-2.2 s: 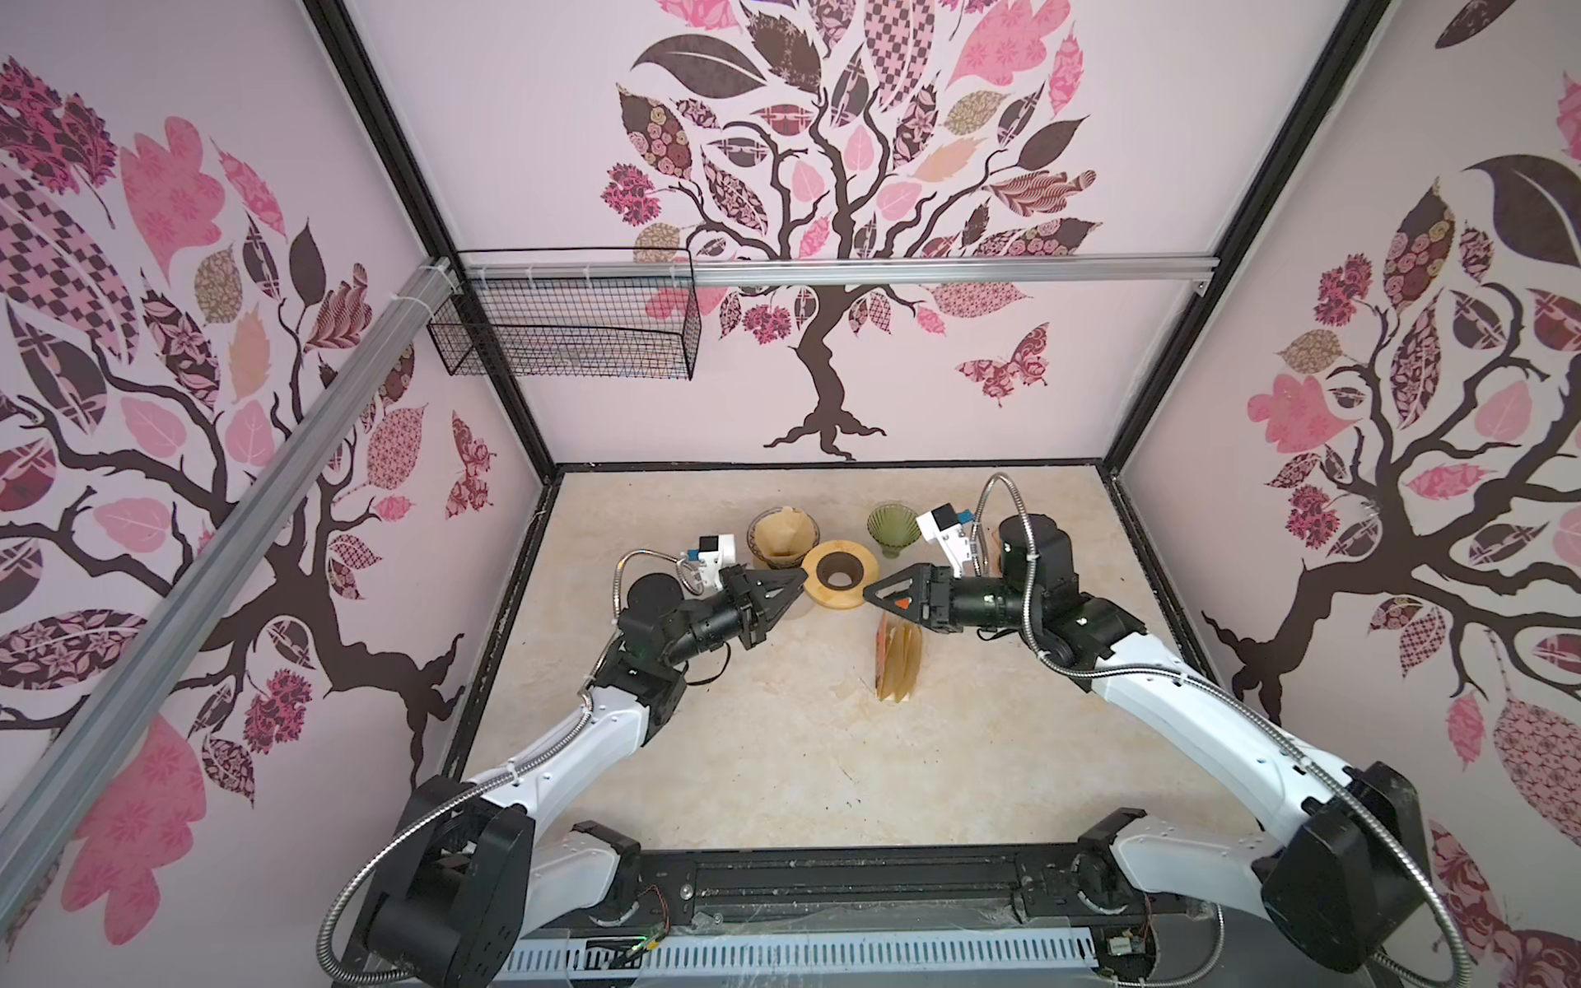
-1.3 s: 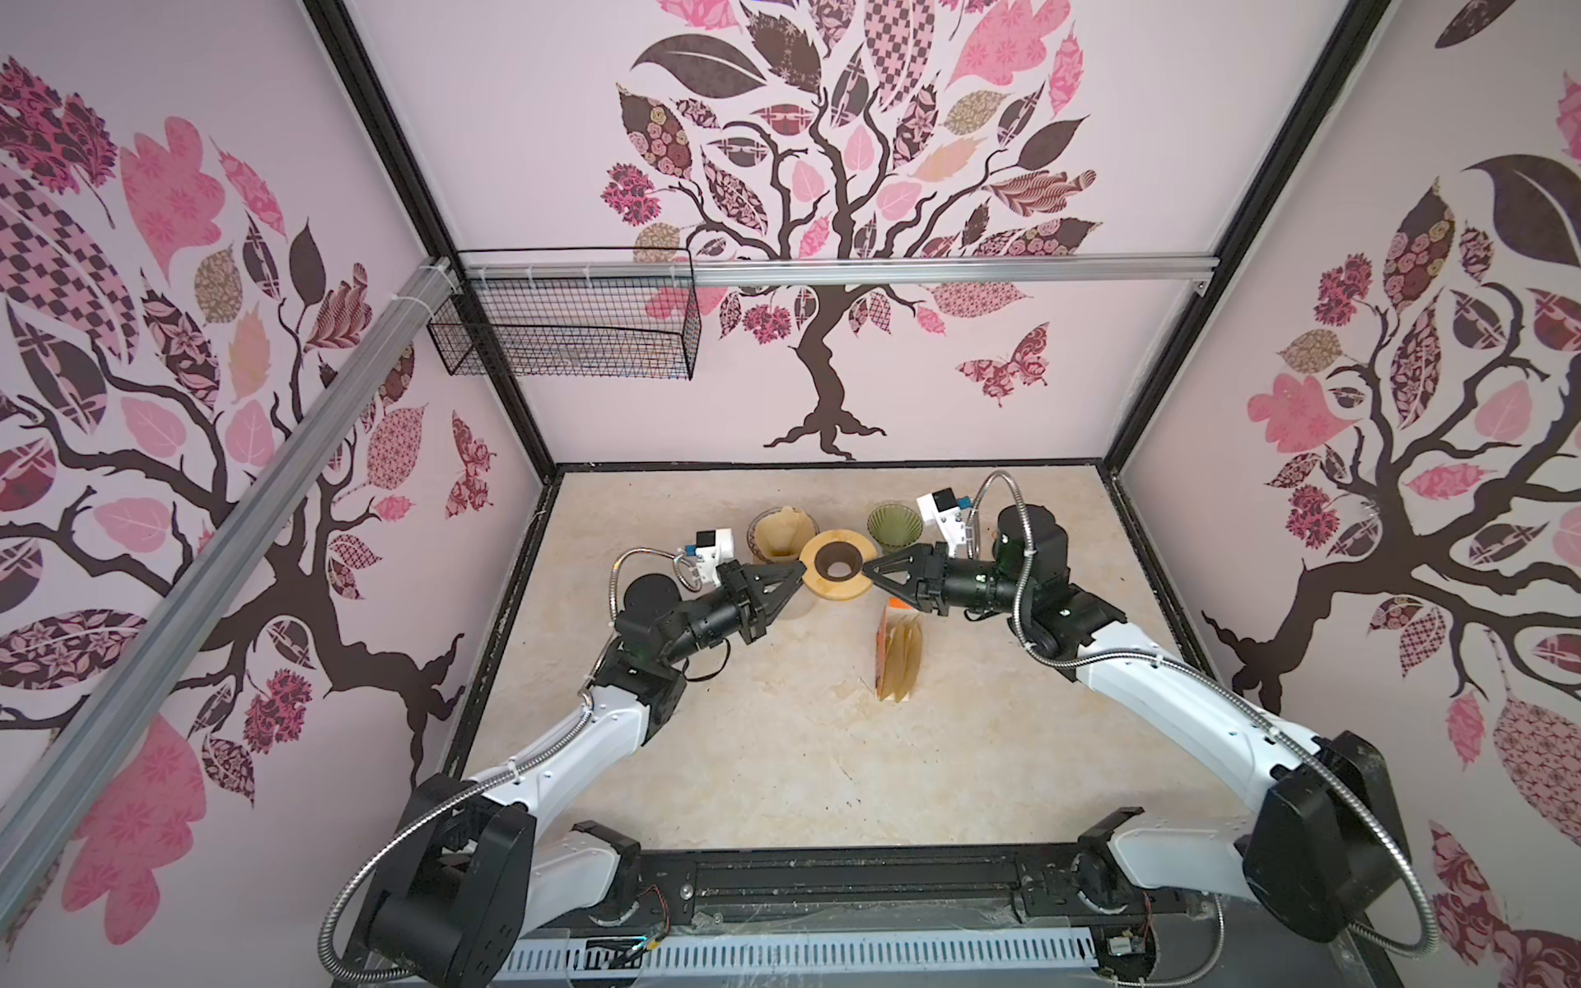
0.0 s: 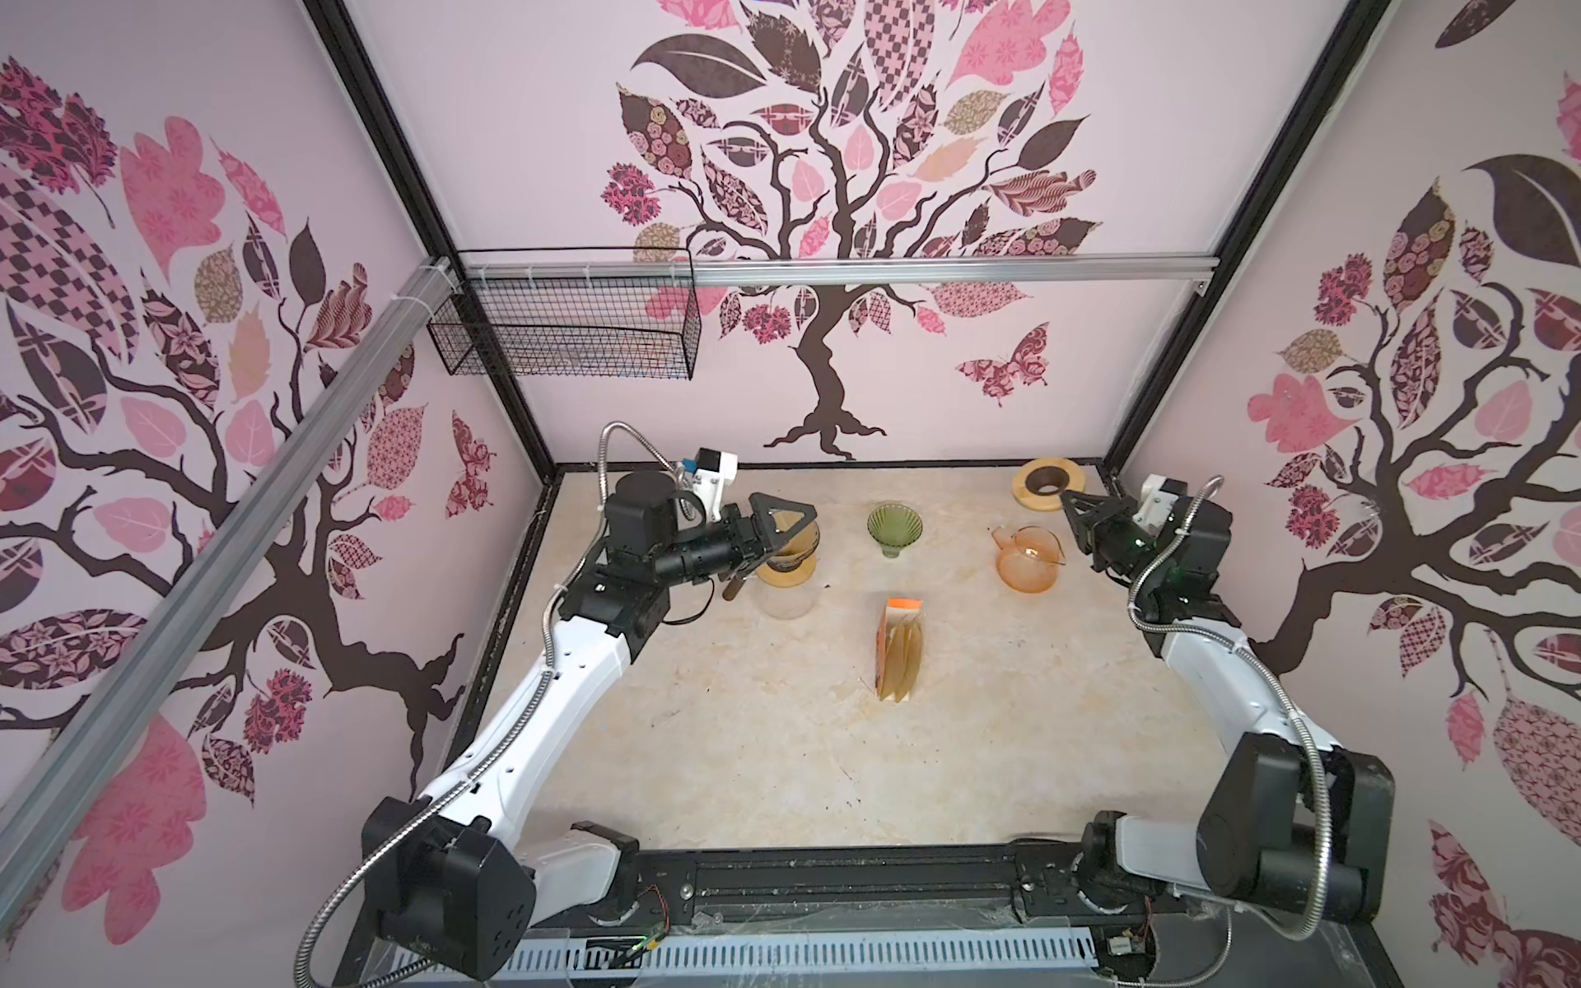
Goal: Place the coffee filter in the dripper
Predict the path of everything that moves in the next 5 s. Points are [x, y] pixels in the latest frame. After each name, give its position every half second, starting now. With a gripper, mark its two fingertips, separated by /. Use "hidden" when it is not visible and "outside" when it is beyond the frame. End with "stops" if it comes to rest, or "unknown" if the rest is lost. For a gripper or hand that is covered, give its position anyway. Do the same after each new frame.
wooden ring holder: [1047, 482] [1058, 517] [1053, 525] [1044, 526] stops
left gripper: [815, 509]/[815, 516] [850, 558]/[850, 566] [853, 571]/[853, 578] [848, 575]/[848, 582] stops
right gripper: [1060, 489]/[1062, 499] [1072, 522]/[1073, 532] [1068, 530]/[1069, 539] [1059, 531]/[1061, 541] [1055, 533]/[1058, 543] [1053, 535]/[1055, 545] [1048, 536]/[1056, 550] [1041, 536]/[1059, 557] [1056, 520]/[1071, 555] [1077, 499]/[1084, 551] [1063, 489]/[1072, 536]

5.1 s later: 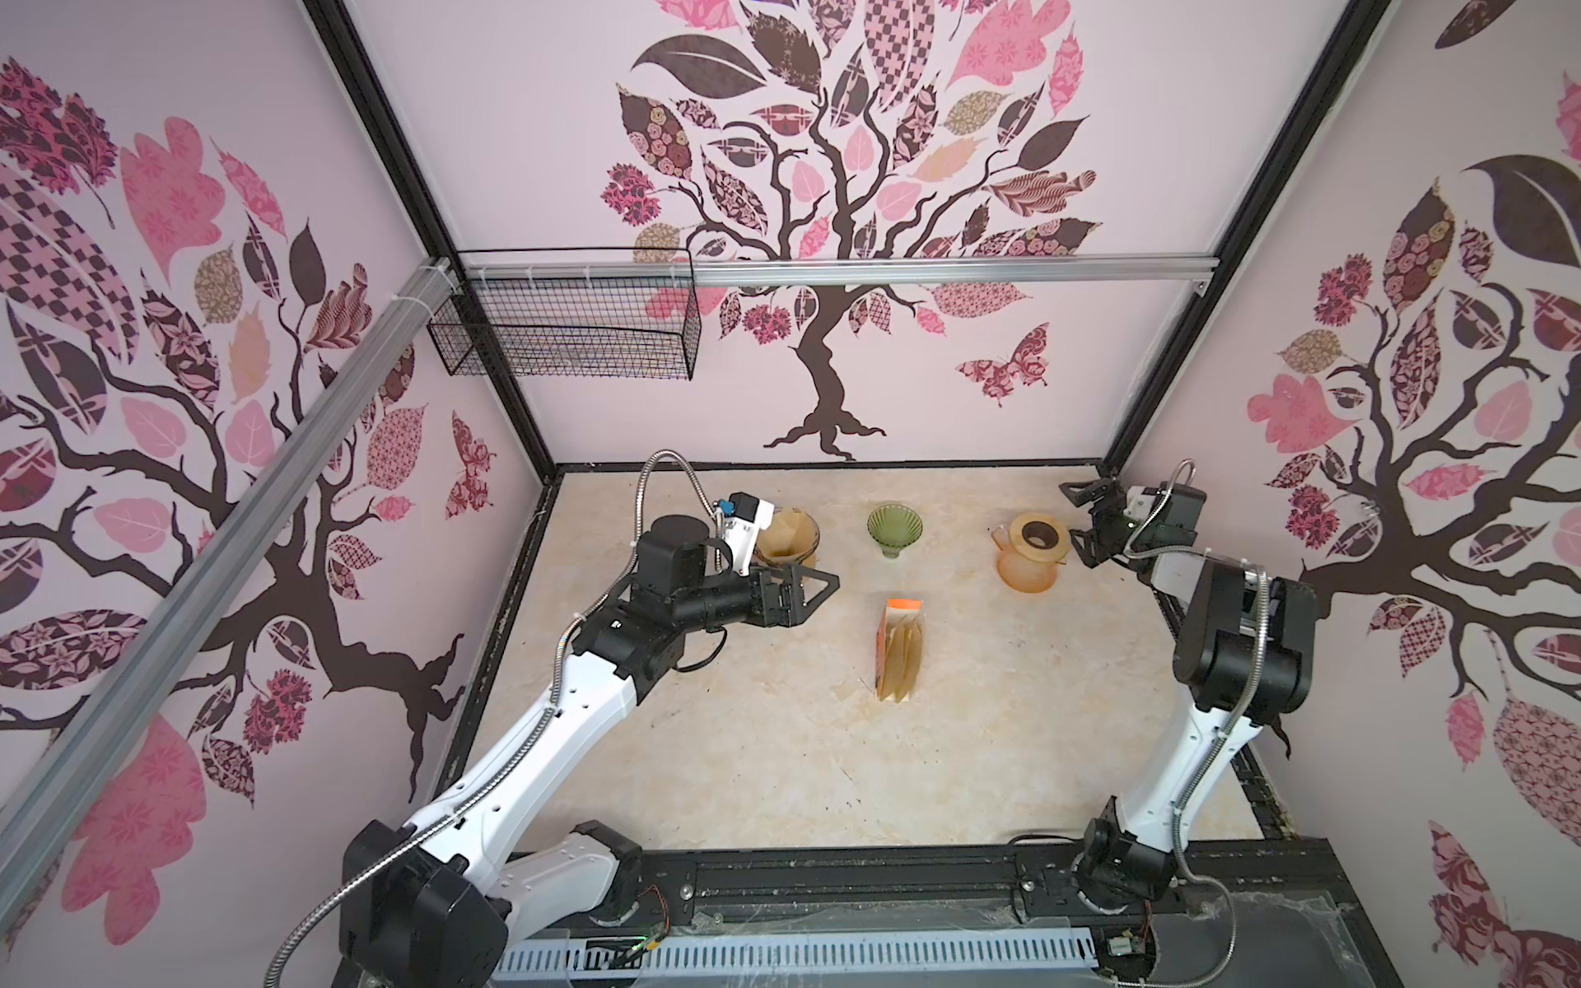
wooden ring holder: [1040, 534] [1039, 534] [1033, 534] [1006, 541] [978, 551] [965, 556] stops
orange glass pitcher: [1028, 558] [1027, 558] [1021, 559] [998, 566] [970, 576] [958, 580] stops
left gripper: [840, 578]/[840, 585] [840, 578]/[840, 585] [842, 578]/[842, 585] [842, 578]/[842, 585] [841, 578]/[841, 585] [838, 582]/[838, 589] [833, 590]/[833, 598] [815, 600]/[815, 608] stops
right gripper: [1060, 487]/[1070, 534] [1049, 494]/[1066, 550] [1041, 495]/[1056, 558] [1014, 506]/[1030, 569] [984, 515]/[1001, 579] [972, 502]/[993, 561] [976, 472]/[998, 514] [907, 469]/[941, 489] [907, 492]/[930, 507] [907, 514]/[919, 524] [909, 514]/[916, 523]

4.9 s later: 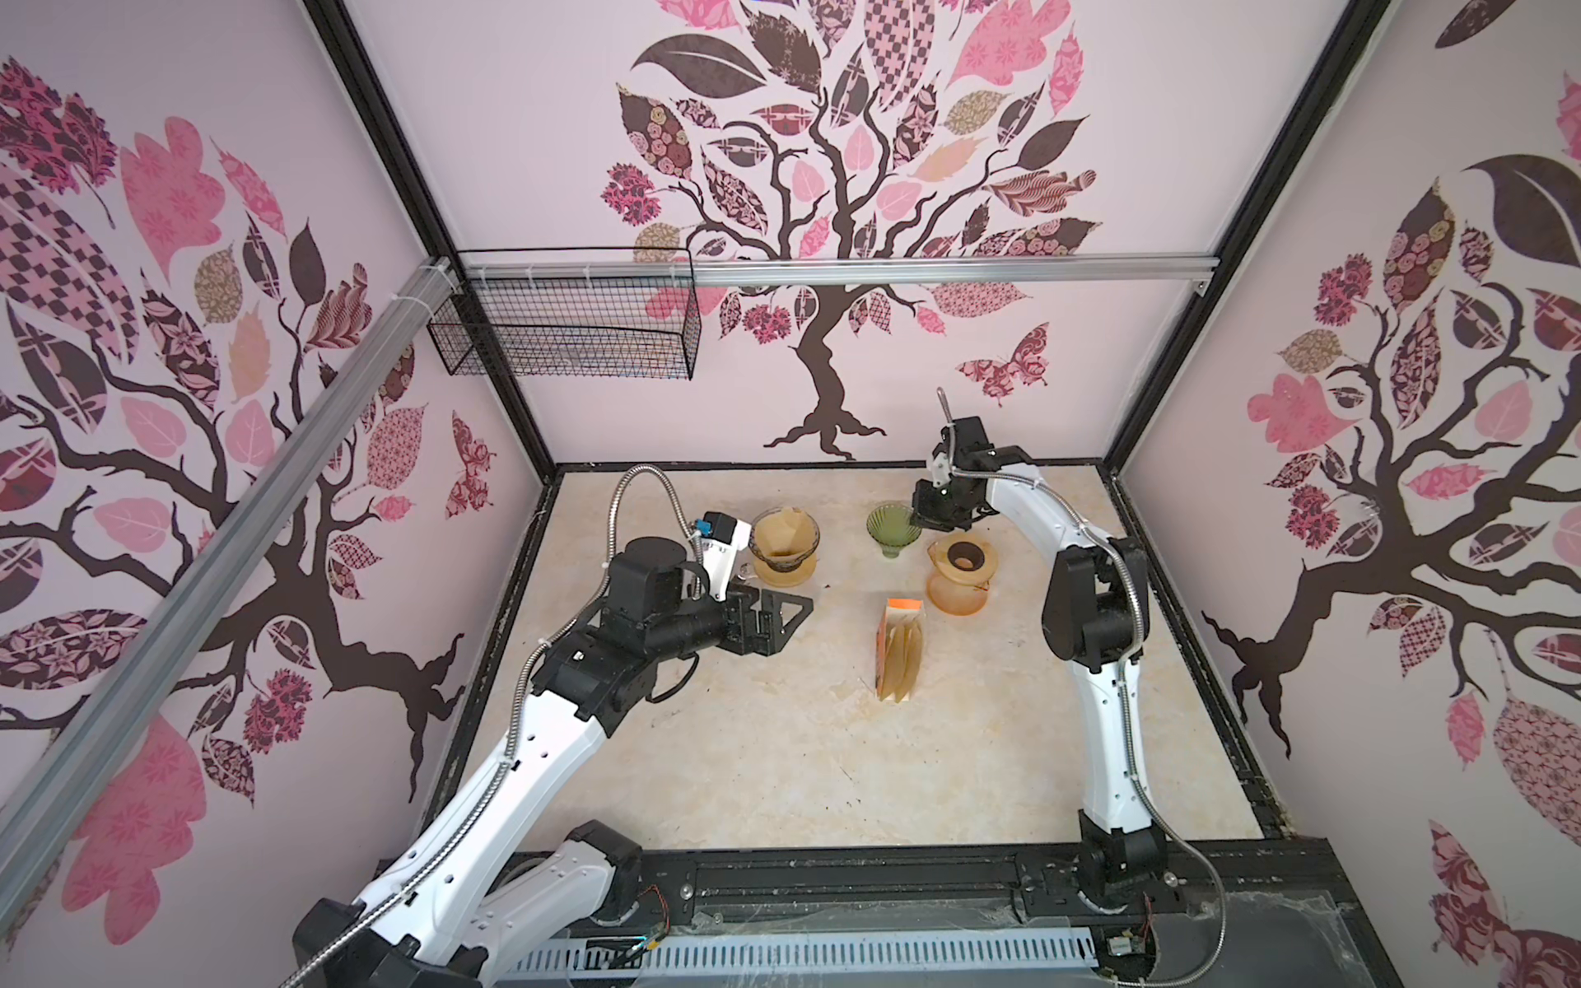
wooden ring holder: [963, 556] [963, 556] [963, 556] [963, 556] [963, 556] [963, 557] [960, 559] [950, 560] [941, 561] [929, 565] [924, 566]
orange glass pitcher: [958, 580] [958, 580] [958, 580] [958, 580] [958, 580] [958, 580] [955, 581] [946, 582] [938, 583] [926, 585] [921, 585]
green glass dripper: [894, 529] [890, 526] [896, 498] [909, 469] [980, 507] [975, 522] [969, 535] [957, 539] [946, 543] [936, 547] [931, 546]
left gripper: [815, 600]/[815, 608] [811, 598]/[811, 605] [810, 582]/[810, 590] [814, 563]/[814, 570] [869, 527]/[869, 535] [896, 541]/[896, 548] [908, 545]/[908, 553] [913, 543]/[913, 551] [918, 541]/[918, 549] [929, 535]/[927, 544] [923, 529]/[921, 539]
right gripper: [909, 514]/[917, 524] [909, 514]/[914, 521] [919, 490]/[922, 497] [934, 467]/[936, 475] [1005, 510]/[1007, 517] [1000, 524]/[1002, 531] [993, 537]/[996, 545] [982, 540]/[986, 547] [971, 543]/[975, 550] [958, 545]/[963, 553] [954, 543]/[958, 551]

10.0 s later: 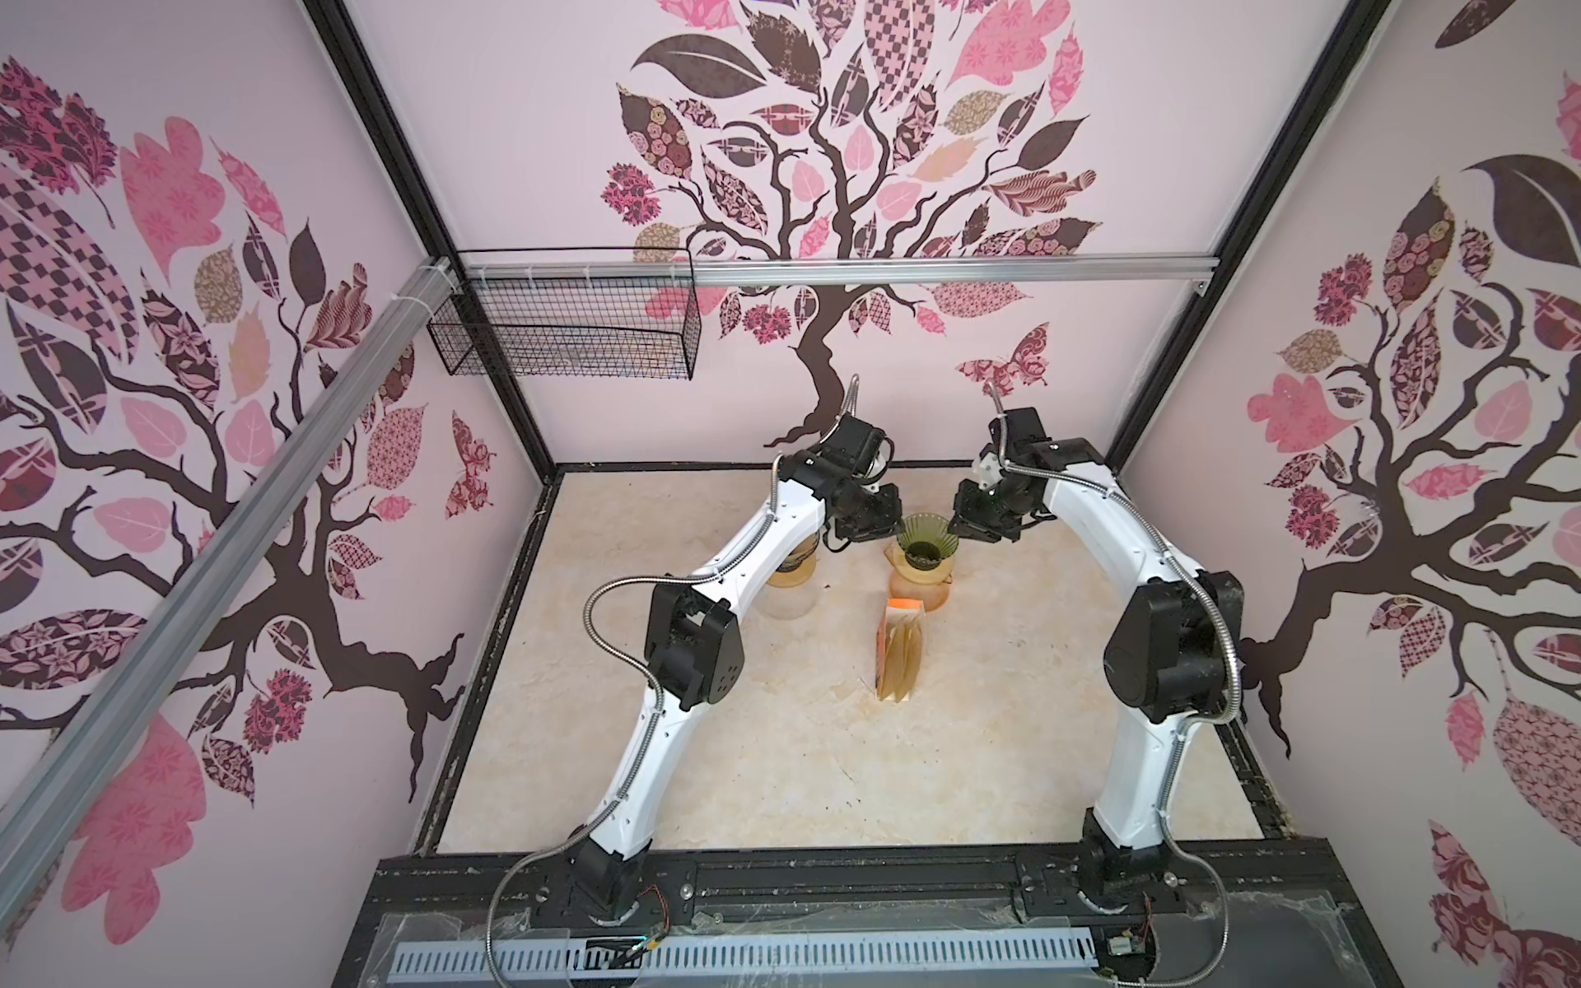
left gripper: [902, 521]/[899, 531] [914, 459]/[912, 467] [855, 524]/[855, 532] [802, 594]/[802, 601] [778, 630]/[778, 638] stops
right gripper: [946, 526]/[958, 536] [951, 499]/[963, 509] [945, 529]/[952, 543] [920, 580]/[925, 598] [899, 623]/[904, 640] [894, 632]/[902, 647] [894, 632]/[902, 647] [892, 630]/[900, 645] [888, 632]/[896, 647] stops

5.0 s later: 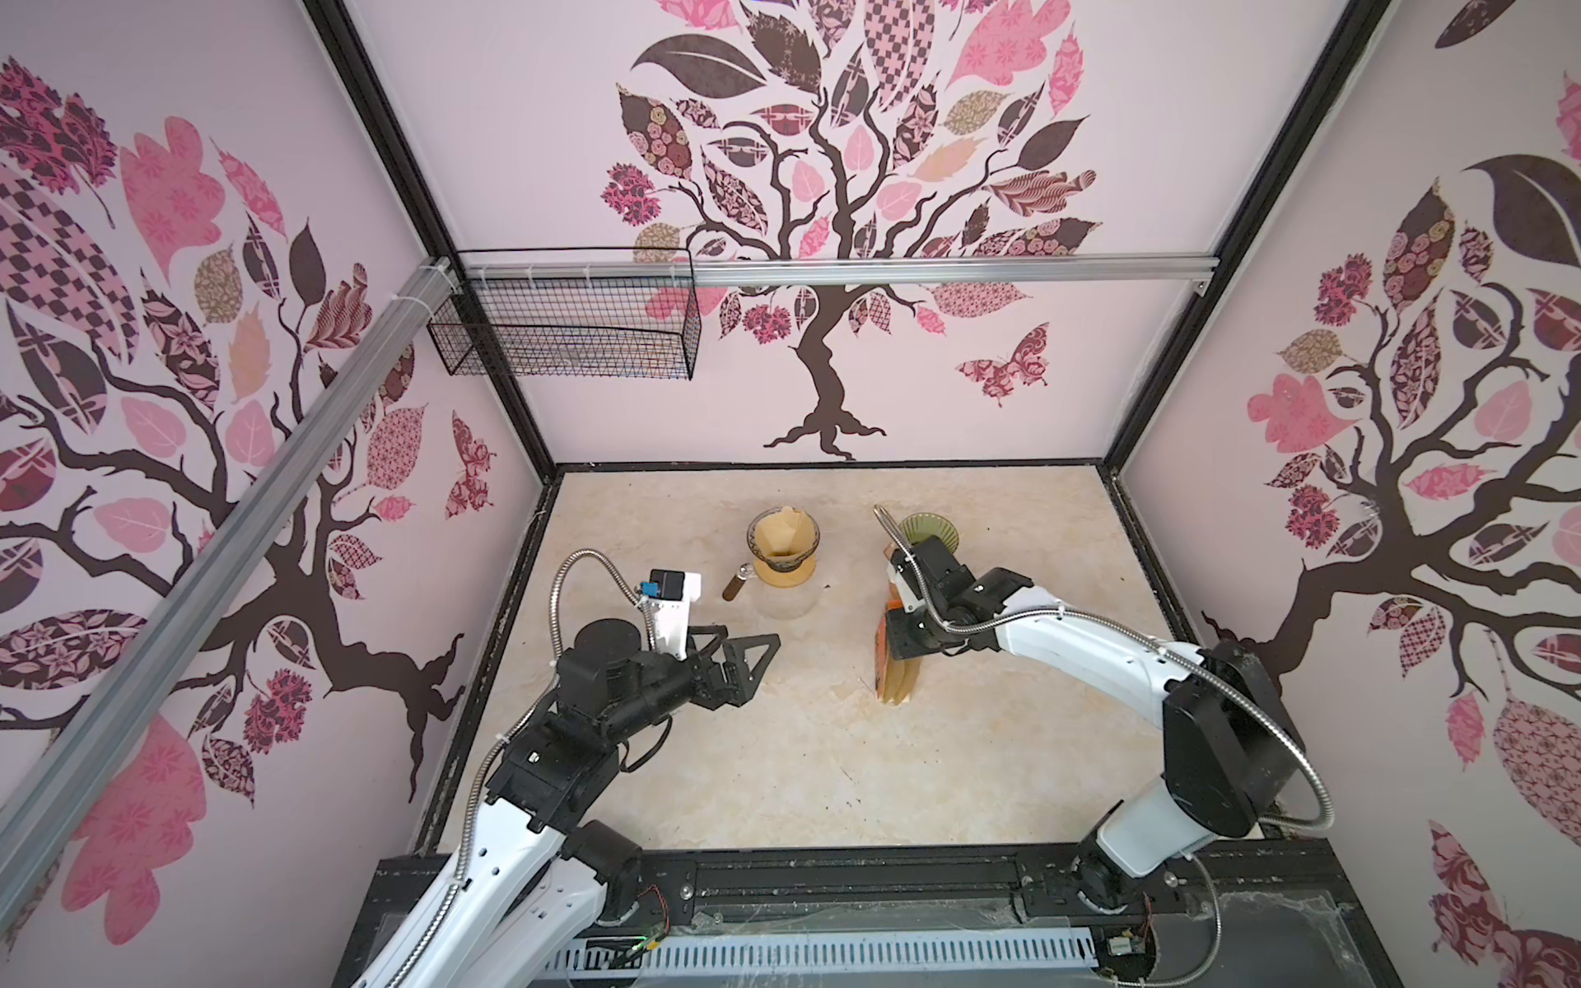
brown paper coffee filter: [902, 659] [902, 660] [904, 662] [904, 657] [912, 615] [927, 566] [938, 536] stops
left gripper: [781, 637]/[781, 645] [781, 637]/[781, 645] [781, 637]/[781, 645] [781, 637]/[781, 645] [782, 637]/[782, 645] [783, 637]/[783, 645] [785, 638]/[785, 645] [798, 634]/[798, 642] [843, 611]/[841, 619] [861, 604]/[861, 612] [867, 603]/[867, 610]
right gripper: [889, 642]/[894, 655] [893, 643]/[896, 650] [902, 647]/[904, 655] [912, 640]/[914, 647] [924, 603]/[927, 610] [944, 552]/[947, 560] [952, 520]/[954, 527] [943, 518]/[945, 526] stops

